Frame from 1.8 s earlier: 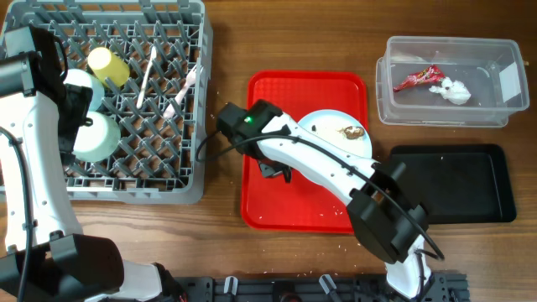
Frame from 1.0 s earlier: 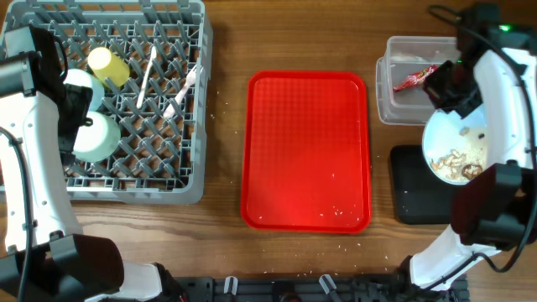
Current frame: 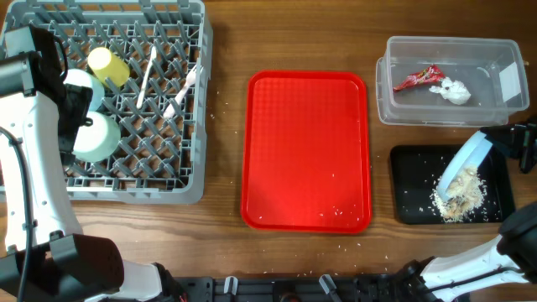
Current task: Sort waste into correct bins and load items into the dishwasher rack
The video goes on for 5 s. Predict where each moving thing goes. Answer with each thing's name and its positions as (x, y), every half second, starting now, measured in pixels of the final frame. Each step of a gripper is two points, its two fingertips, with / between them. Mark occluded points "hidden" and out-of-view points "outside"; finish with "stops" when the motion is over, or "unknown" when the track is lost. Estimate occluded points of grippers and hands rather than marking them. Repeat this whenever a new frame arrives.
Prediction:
light blue plate: (464, 165) (465, 151) (457, 129) (356, 123) (301, 142) (301, 147) (301, 147) (301, 147) (276, 132) (183, 58) (160, 54)
robot's left gripper: (64, 158)/(79, 113) (64, 158)/(79, 113) (64, 158)/(79, 113) (65, 158)/(79, 113) (64, 158)/(79, 113) (118, 127)/(132, 84) (316, 146)/(349, 151) (331, 162)/(346, 165) (313, 126)/(313, 126) (173, 38)/(173, 38) (159, 43)/(160, 43)
robot's right gripper: (481, 131)/(481, 131) (485, 118)/(485, 119) (480, 106)/(480, 106) (285, 112)/(285, 112) (253, 128)/(294, 127) (423, 55)/(466, 83) stops

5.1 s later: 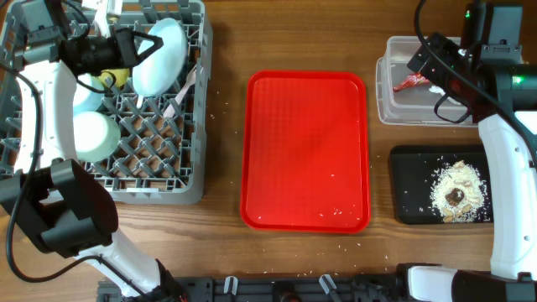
light blue plate: (159, 57) (168, 64) (162, 62) (166, 57) (176, 40) (172, 53) (168, 58) (155, 57) (140, 54) (149, 52) (170, 52)
robot's left gripper: (162, 42)/(162, 42) (187, 56)/(215, 60) (191, 62)/(212, 66) (218, 54)/(218, 54) (173, 20)/(173, 20) (149, 35)/(159, 21) (137, 45)/(137, 45) (150, 54)/(150, 54) (94, 42)/(101, 38) (127, 49)/(127, 49) (121, 63)/(146, 40)

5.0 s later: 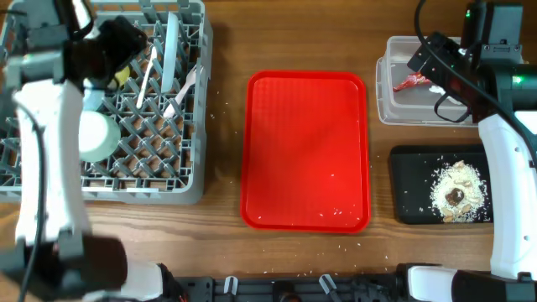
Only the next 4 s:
robot's left gripper: (121, 63)/(146, 40) (147, 200)/(184, 184) (151, 164)/(195, 169) (155, 157)/(198, 164) stops
robot's right gripper: (423, 54)/(465, 82) (423, 54)/(465, 82) (423, 55)/(465, 83) (423, 55)/(465, 82) (425, 55)/(467, 83) (389, 147)/(431, 149) (388, 153)/(434, 153) stops

